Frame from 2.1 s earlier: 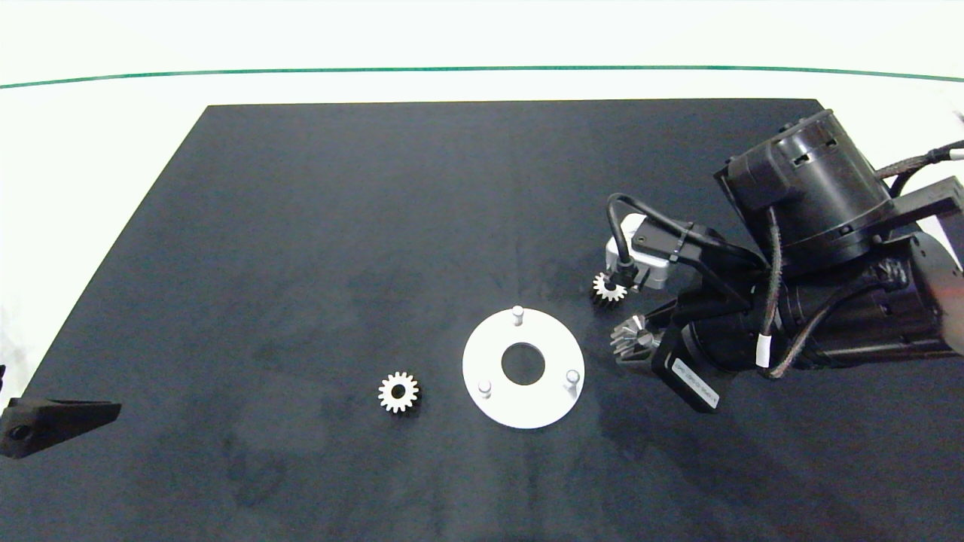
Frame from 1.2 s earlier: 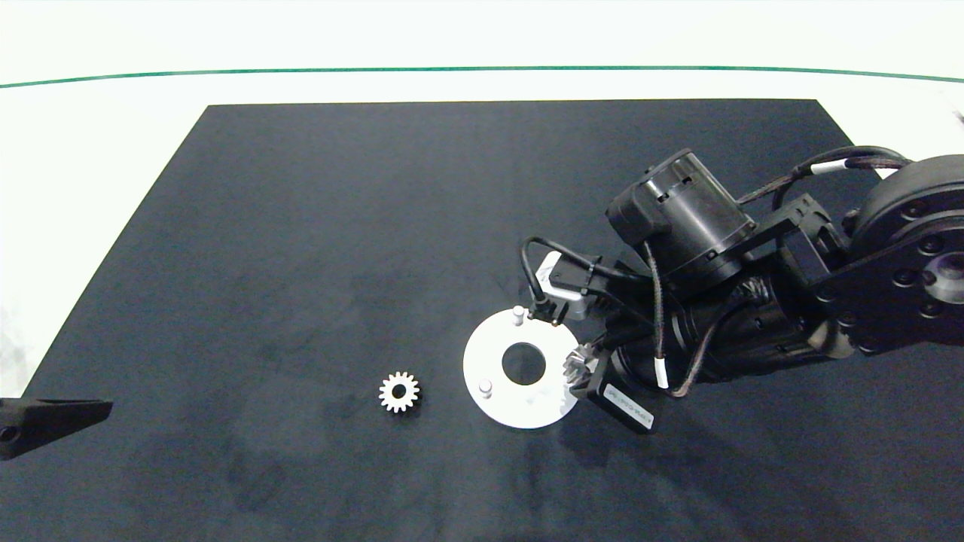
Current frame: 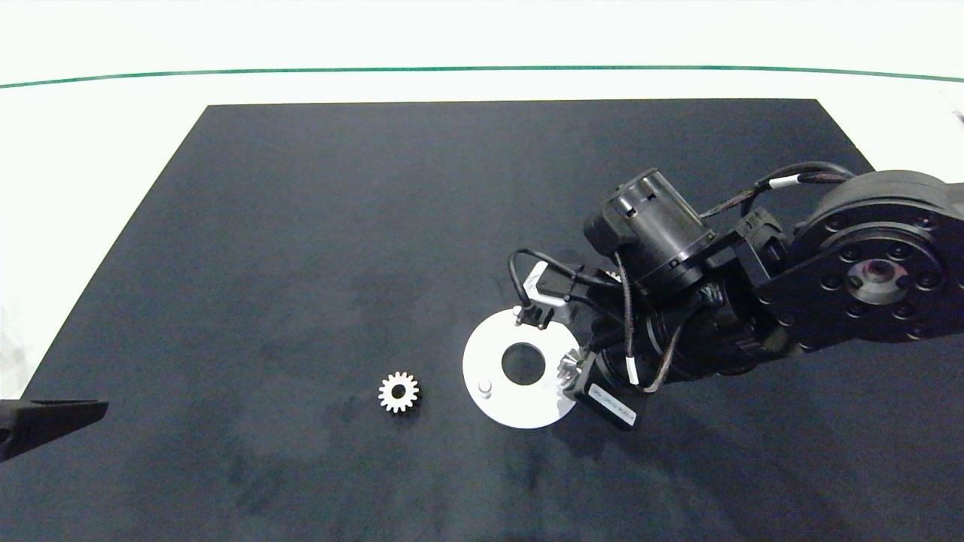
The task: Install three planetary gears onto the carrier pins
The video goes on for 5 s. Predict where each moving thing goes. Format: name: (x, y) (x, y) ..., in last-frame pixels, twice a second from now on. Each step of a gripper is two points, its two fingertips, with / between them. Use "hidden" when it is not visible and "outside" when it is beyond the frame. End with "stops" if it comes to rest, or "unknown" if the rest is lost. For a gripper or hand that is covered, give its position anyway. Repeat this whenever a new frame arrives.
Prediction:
robot's left gripper: outside/(94, 406) outside/(93, 407) outside/(93, 408) outside/(93, 408) outside/(87, 408) outside/(85, 408) outside/(83, 408) outside/(79, 408) outside/(87, 396) outside/(107, 389) outside/(107, 389)
robot's right gripper: (577, 370)/(583, 358) (580, 369)/(586, 356) (577, 370)/(583, 357) (568, 373)/(574, 360) (568, 379)/(574, 367) (568, 379)/(574, 366) (553, 414)/(589, 335) (554, 412)/(590, 333) (596, 350)/(642, 279) (631, 283)/(685, 232) (607, 290)/(657, 242)

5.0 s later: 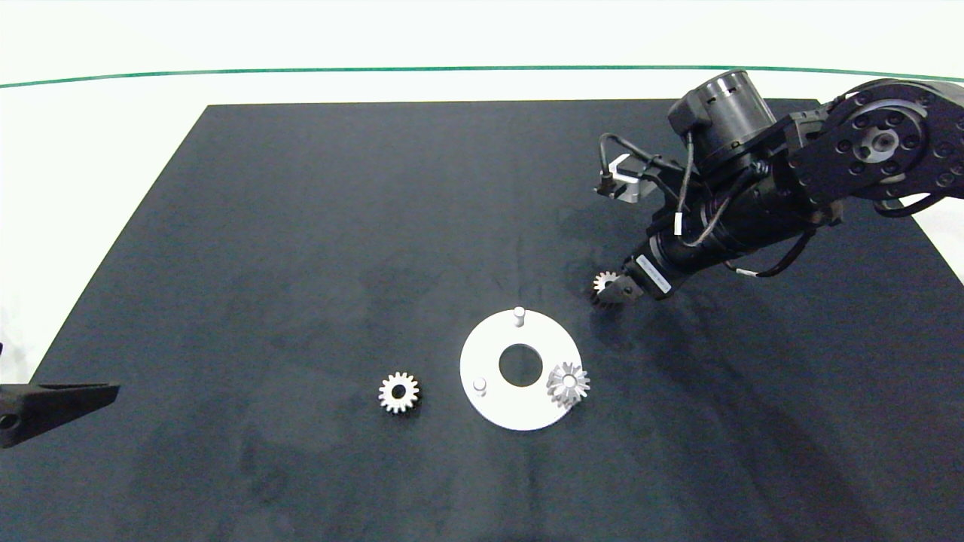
small silver gear: (608, 288) (608, 288) hidden hidden hidden hidden (607, 285) (583, 251) (535, 304) (525, 312) (520, 315)
robot's right gripper: (607, 290)/(657, 242) (597, 300)/(644, 253) (589, 303)/(628, 264) (588, 301)/(620, 269) (595, 296)/(621, 271) (599, 293)/(617, 276) (601, 288)/(612, 277) (581, 252)/(591, 242) (537, 301)/(546, 290) (530, 315)/(539, 303) (523, 310)/(532, 299)

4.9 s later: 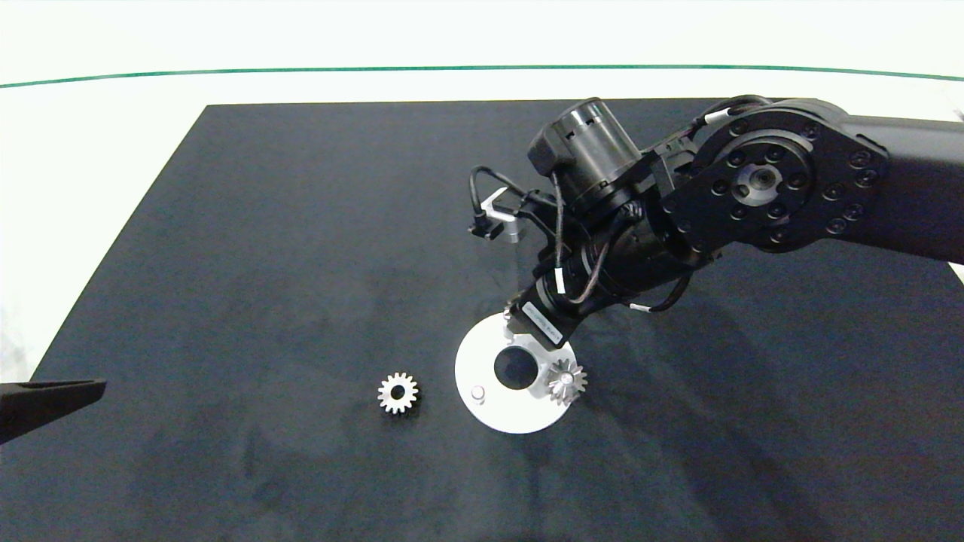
small silver gear: (521, 313) (515, 327) (515, 325) (525, 324) (544, 324) (545, 303) (590, 296) (613, 289) stops
robot's right gripper: (525, 309)/(535, 297) (516, 327)/(526, 315) (517, 334)/(526, 323) (521, 328)/(531, 317) (550, 331)/(560, 319) (536, 308)/(547, 297) (602, 294)/(613, 285) (596, 313)/(653, 274) (596, 312)/(653, 273) (591, 268)/(655, 229) (595, 214)/(667, 174)

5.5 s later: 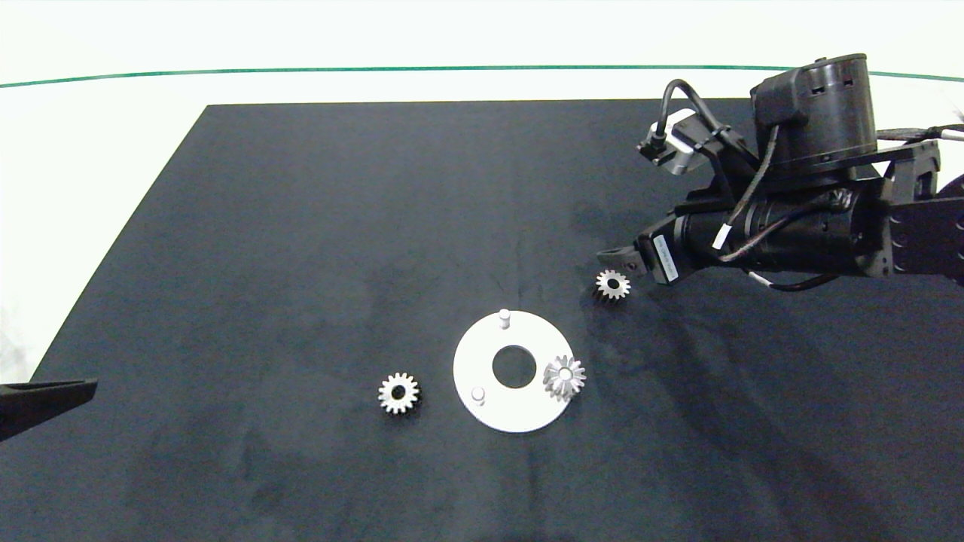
small silver gear: (612, 286) (612, 286) (612, 286) (611, 286) (610, 285) (610, 285) (612, 284) (615, 283) (616, 285) (605, 268) (536, 260)
robot's right gripper: (609, 249)/(677, 210) (600, 268)/(666, 233) (586, 279)/(650, 247) (584, 292)/(644, 261) (591, 296)/(642, 270) (593, 290)/(633, 269) (604, 287)/(636, 271) (607, 281)/(628, 270) (612, 284)/(625, 278) (614, 256)/(623, 252) (528, 255)/(537, 249)

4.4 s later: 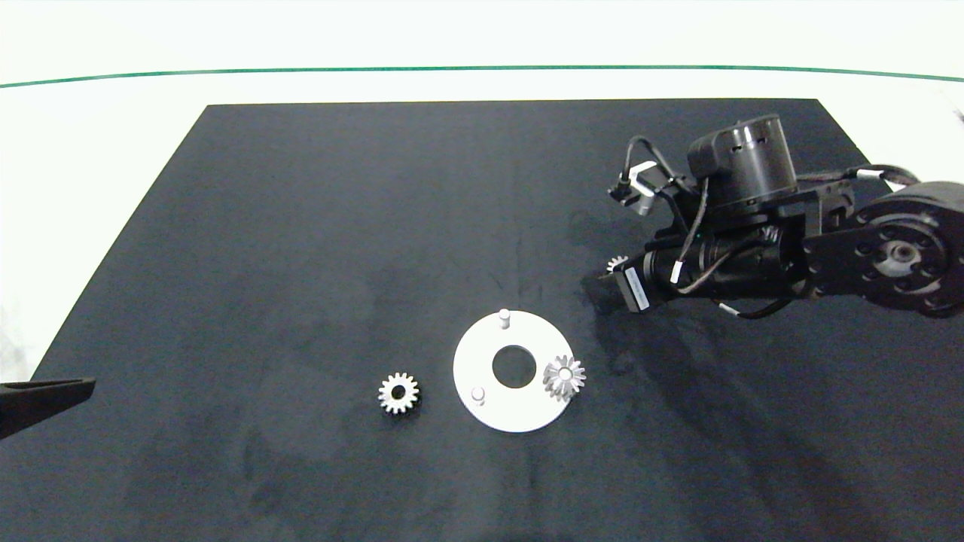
small silver gear: (621, 273) (544, 254) (502, 286) (501, 297) (503, 300) (503, 303) (502, 305) (503, 307) (508, 312) stops
robot's left gripper: outside/(84, 385) outside/(80, 382) outside/(69, 382) outside/(65, 383) outside/(62, 384) outside/(61, 384) outside/(60, 383) outside/(58, 383) outside/(56, 382) outside/(71, 375) (100, 309)/(199, 356)
robot's right gripper: (618, 271)/(627, 267) (542, 251)/(551, 245) (499, 283)/(508, 276) (500, 293)/(509, 287) (500, 296)/(509, 290) (500, 300)/(509, 294) (498, 302)/(506, 295) (500, 304)/(508, 298) (479, 331)/(540, 281) (502, 320)/(566, 269) (674, 350)/(756, 283)

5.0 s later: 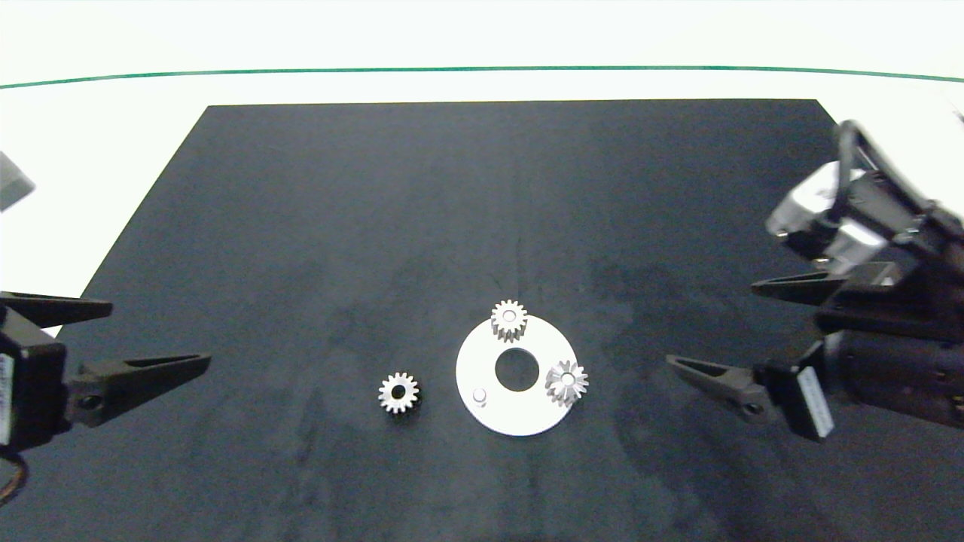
robot's left gripper: (100, 309)/(199, 356) (262, 351)/(330, 414) (345, 356)/(403, 429) (367, 355)/(421, 425) (375, 344)/(425, 410) (369, 347)/(419, 414) (372, 346)/(423, 413) (379, 349)/(429, 417) (386, 357)/(430, 417) (391, 367)/(427, 417) (394, 376)/(422, 415)
robot's right gripper: (674, 350)/(756, 283) (859, 288)/outside (871, 288)/outside (880, 291)/outside (892, 289)/outside (918, 285)/outside (961, 283)/outside outside outside outside (957, 299)/outside

